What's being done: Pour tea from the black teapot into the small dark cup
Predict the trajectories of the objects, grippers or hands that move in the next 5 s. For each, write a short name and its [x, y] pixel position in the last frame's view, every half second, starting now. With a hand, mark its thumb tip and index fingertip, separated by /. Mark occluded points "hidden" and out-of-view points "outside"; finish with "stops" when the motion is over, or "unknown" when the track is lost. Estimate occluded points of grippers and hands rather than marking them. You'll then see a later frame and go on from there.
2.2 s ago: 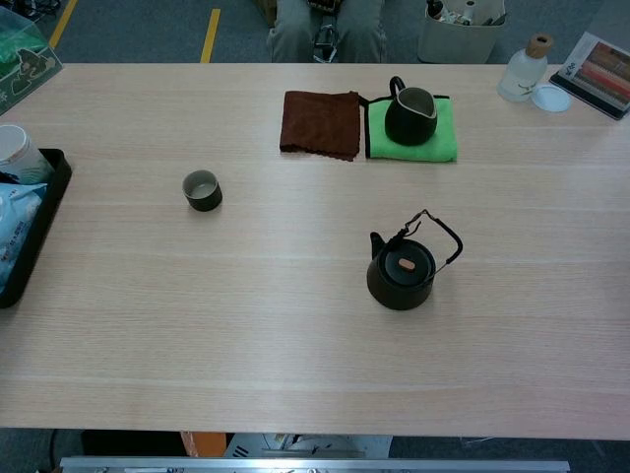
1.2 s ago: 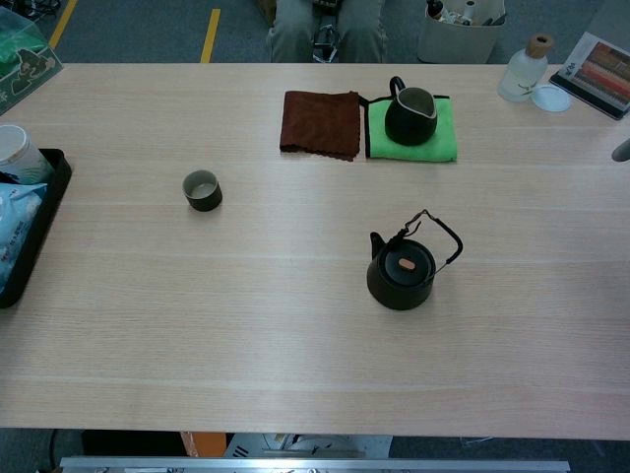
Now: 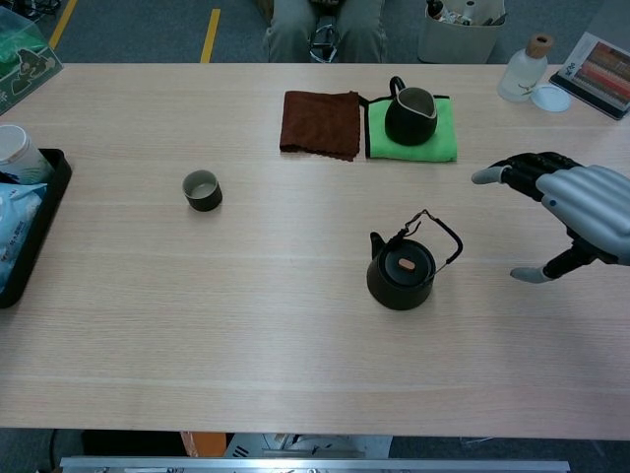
black teapot: [406, 267] [406, 267] [405, 267] [400, 263] [390, 256] [384, 253] [384, 253] [384, 253] [381, 255] stops
right robot hand: [513, 273]/[474, 178] [486, 270]/[446, 182] [469, 258]/[431, 175] [454, 238]/[419, 156] [431, 214]/[402, 133] [416, 193]/[390, 111] [424, 197]/[400, 119] [428, 226]/[402, 163] [405, 235]/[377, 171] [399, 238]/[371, 177] [396, 250]/[366, 190]

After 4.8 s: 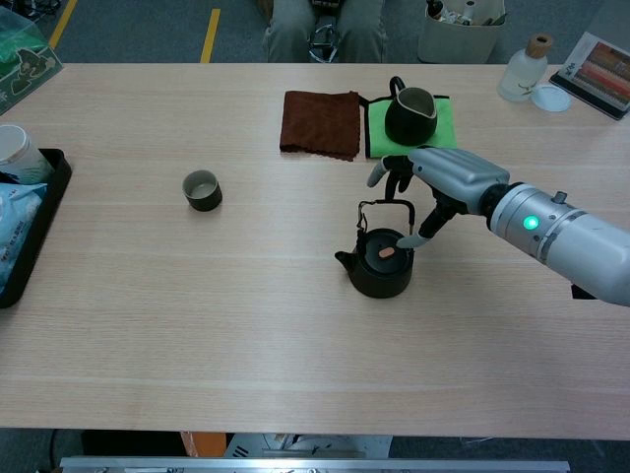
black teapot: [379, 256] [379, 257] [380, 262] [380, 263] [380, 263] [380, 263] [379, 268] [382, 276] [389, 279] [398, 278] [413, 257]
right robot hand: [399, 243]/[370, 184] [397, 262]/[364, 200] [414, 291]/[373, 226] [421, 310]/[376, 247] [417, 324]/[375, 266] [417, 340]/[376, 283] [419, 351]/[381, 302] [421, 351]/[401, 315] [415, 331]/[422, 304] [408, 300]/[432, 267] [413, 266]/[450, 230]

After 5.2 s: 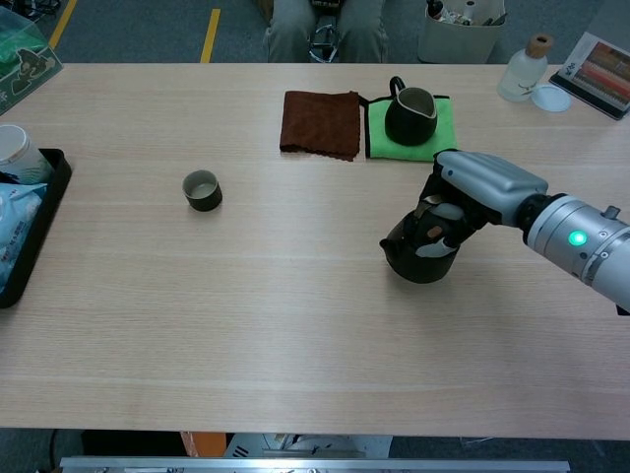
black teapot: [421, 242] [438, 218] [442, 210] [452, 202] [470, 188] [492, 171] [512, 155] [519, 144] [523, 139] [523, 130] [523, 128]
left robot hand: outside outside outside outside outside outside [98, 210]/[128, 164] [132, 206]/[156, 154] [167, 200]/[186, 146] [184, 206]/[206, 153] [195, 208]/[216, 160]
right robot hand: [418, 252]/[460, 216] [414, 216]/[481, 187] [423, 196]/[490, 178] [434, 175]/[499, 171] [448, 163]/[515, 157] [470, 144]/[538, 137] [490, 125]/[560, 118] [497, 114]/[569, 105] [499, 108]/[572, 99] [500, 98]/[574, 89] [501, 95]/[575, 86]

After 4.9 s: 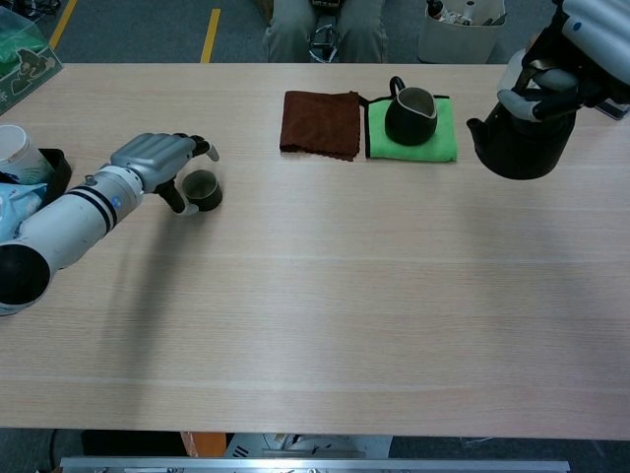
black teapot: [523, 127] [525, 130] [529, 134] [530, 136] [530, 137] [523, 138] [520, 134] [526, 129] [531, 128] [534, 128] [537, 129]
small dark cup: [203, 190] [203, 190] [203, 190] [201, 191] [207, 192] [230, 211] [265, 235] [291, 241] [291, 235] [287, 232] [284, 230]
left robot hand: [196, 208]/[217, 159] [193, 209]/[213, 164] [198, 209]/[217, 169] [197, 209]/[213, 174] [203, 209]/[219, 175] [224, 229]/[245, 194] [257, 253]/[281, 217] [284, 259]/[305, 223] [285, 253]/[304, 217] [281, 250]/[300, 215] [278, 248]/[299, 211]
right robot hand: [500, 95]/[574, 85] [503, 99]/[577, 89] [507, 102]/[583, 93] [509, 104]/[585, 95] [509, 105]/[585, 96] [501, 106]/[576, 96] [498, 101]/[575, 90] [506, 95]/[587, 83] [512, 94]/[594, 82] [515, 94]/[597, 82] [519, 94]/[601, 82]

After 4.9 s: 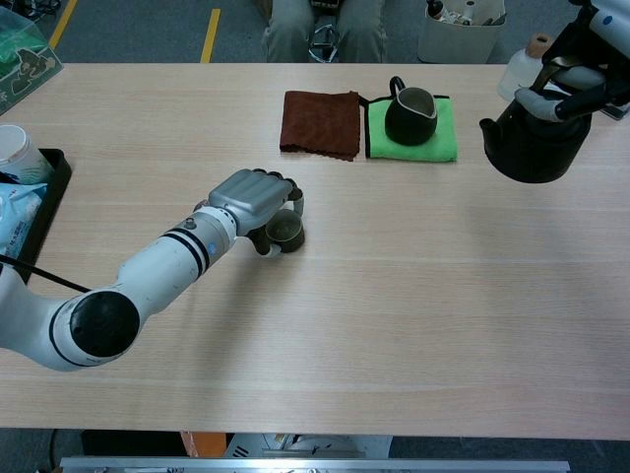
black teapot: [537, 129] [540, 129] [530, 134] [510, 146] [480, 159] [439, 169] [388, 181] [349, 193] [336, 190] [330, 187] [324, 180]
left robot hand: [279, 248]/[298, 214] [278, 246]/[304, 199] [258, 217]/[286, 154] [170, 177]/[193, 101] [85, 183]/[103, 97] [41, 191]/[49, 92] outside outside outside outside outside
right robot hand: [518, 94]/[600, 82] [522, 94]/[605, 82] [510, 100]/[593, 89] [486, 119]/[560, 107] [454, 135]/[519, 124] [412, 147]/[468, 135] [356, 164]/[402, 150] [314, 182]/[351, 169] [300, 184]/[331, 170] [294, 188]/[318, 173] [289, 185]/[309, 170]

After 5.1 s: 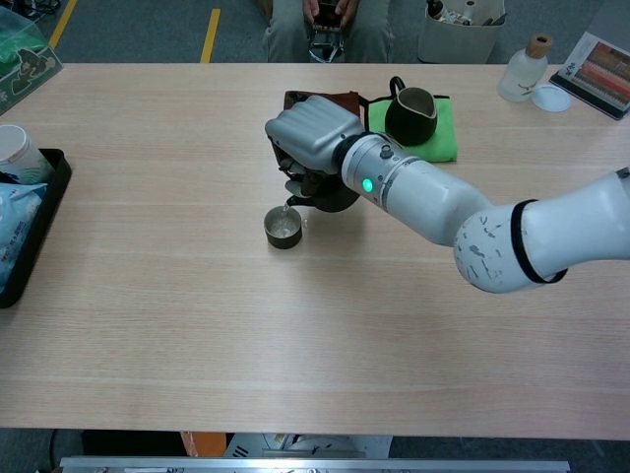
black teapot: [323, 178] [319, 177] [321, 184] [331, 184] [360, 181] [403, 194] [430, 205] [432, 212] [435, 216] [437, 219] [437, 221]
right robot hand: [287, 184]/[307, 169] [284, 183]/[304, 169] [285, 186]/[308, 171] [297, 177]/[328, 165] [333, 167]/[370, 157] [379, 178]/[417, 170] [407, 191]/[444, 184] [412, 198]/[450, 193] [415, 201]/[453, 196] [418, 210]/[452, 203] [417, 225]/[447, 209]

